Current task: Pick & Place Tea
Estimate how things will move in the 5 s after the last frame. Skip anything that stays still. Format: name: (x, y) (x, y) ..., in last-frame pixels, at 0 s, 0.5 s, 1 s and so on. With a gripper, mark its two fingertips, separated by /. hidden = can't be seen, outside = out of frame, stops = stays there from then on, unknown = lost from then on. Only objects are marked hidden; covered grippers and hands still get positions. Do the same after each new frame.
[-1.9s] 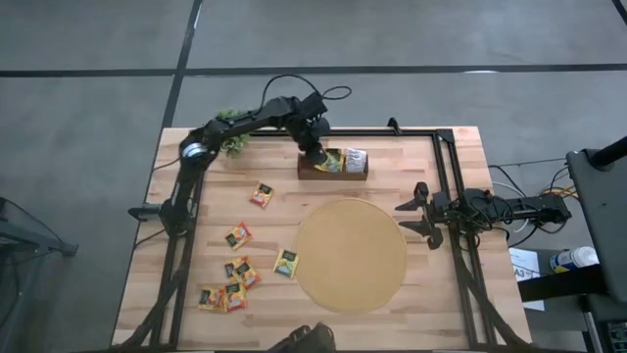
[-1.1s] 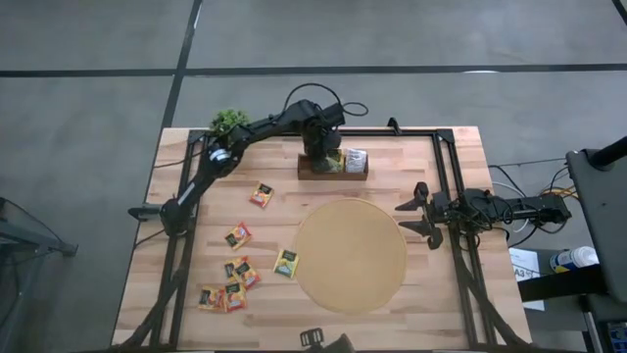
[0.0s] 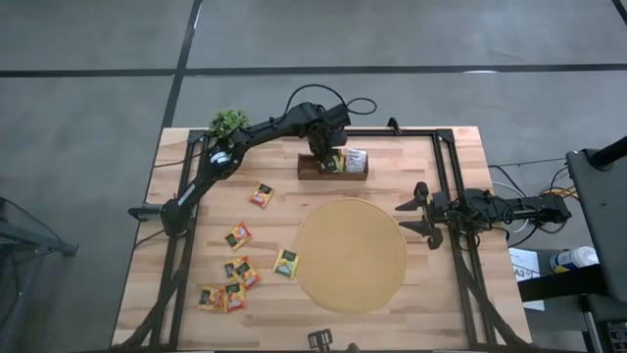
robot's left gripper: (326, 155)/(326, 156) (329, 143)/(332, 152) (335, 151)/(338, 161) (341, 170)/(343, 178) (338, 163)/(341, 172) (345, 165)/(348, 173) (332, 159)/(335, 168) (335, 156)/(338, 165) (334, 168)/(337, 176) (341, 153)/(345, 161) (335, 154)/(338, 163)

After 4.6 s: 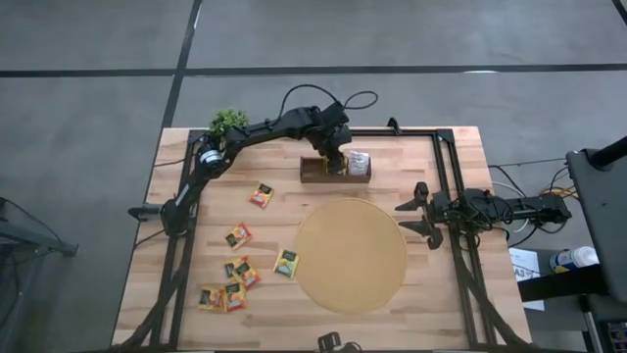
robot's left gripper: (339, 153)/(343, 162) (333, 157)/(337, 165) (334, 159)/(337, 168) (335, 146)/(339, 155) (330, 140)/(333, 150) (310, 140)/(314, 150) (283, 186)/(282, 196) (282, 218)/(281, 228) (282, 233)/(284, 241) (285, 243)/(288, 251) (284, 252)/(286, 260)

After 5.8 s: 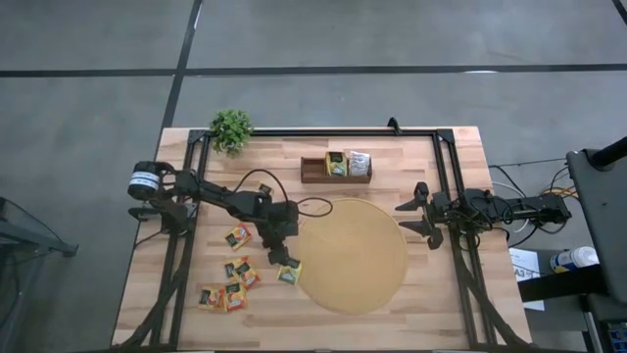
green and yellow tea packet: (289, 272) (289, 272) (289, 272) (289, 272) (290, 272) (299, 265) (317, 231) (322, 188) (330, 170) (336, 165) (325, 190)
robot's left gripper: (287, 257)/(288, 264) (288, 255)/(290, 262) (287, 252)/(290, 260) (288, 258)/(289, 264) (288, 260)/(288, 260) (294, 253)/(294, 253) (311, 223)/(311, 223) (316, 177)/(316, 177) (323, 159)/(323, 159) (332, 151)/(332, 151) (334, 155)/(334, 155)

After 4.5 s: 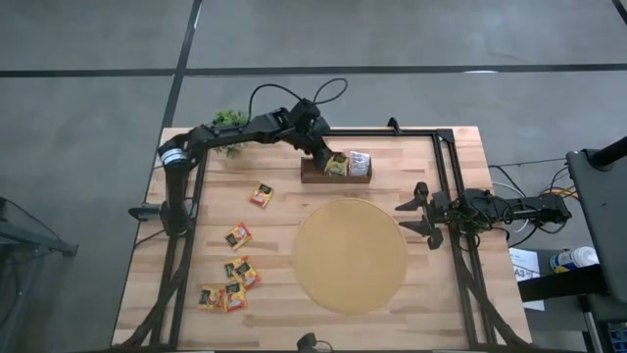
green and yellow tea packet: (336, 165) (325, 190) stops
robot's left gripper: (332, 151)/(332, 151) (334, 155)/(334, 155) (325, 143)/(325, 143) (294, 142)/(294, 142) (272, 144)/(272, 144) (253, 158)/(253, 158) (239, 162)/(239, 162) stops
robot's right gripper: (398, 223)/(395, 209) (398, 223)/(395, 209) (398, 223)/(395, 209) (397, 220)/(396, 205) (403, 187)/(402, 180) (401, 174)/(406, 168) (367, 157)/(373, 147) (349, 166)/(352, 154) (340, 160)/(342, 148) (338, 170)/(339, 159) (340, 171)/(341, 159)

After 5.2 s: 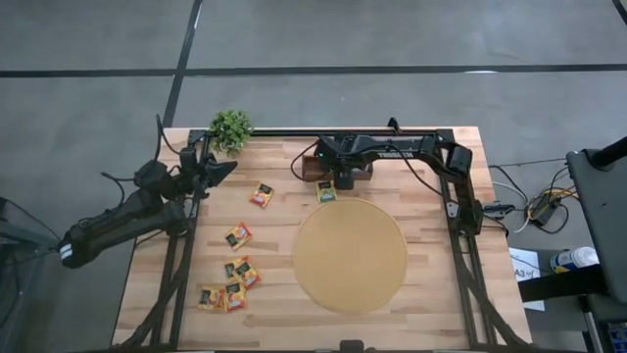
robot's right gripper: (340, 171)/(340, 159) (339, 173)/(338, 161) (330, 168)/(331, 155) (329, 169)/(330, 156) (336, 158)/(338, 146) (332, 160)/(336, 148) (337, 164)/(339, 152) (330, 188)/(332, 178) (330, 194)/(333, 184) (332, 183)/(336, 174) (332, 181)/(335, 175)

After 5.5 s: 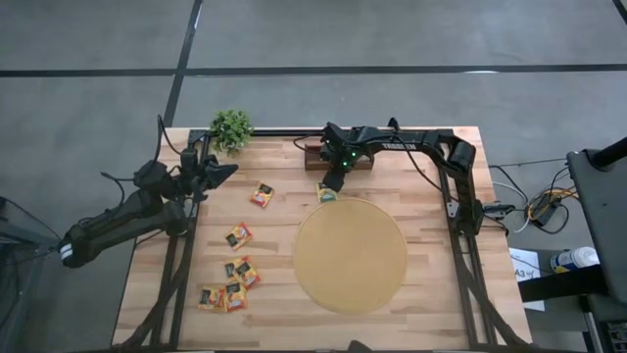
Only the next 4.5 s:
robot's right gripper: (329, 178)/(331, 175) (330, 184)/(332, 181) (330, 187)/(332, 185) (331, 185)/(331, 185) (329, 175)/(329, 175) (323, 204)/(323, 196) (325, 206)/(325, 190) (325, 202)/(325, 185) (324, 206)/(324, 190) (322, 200)/(323, 194)

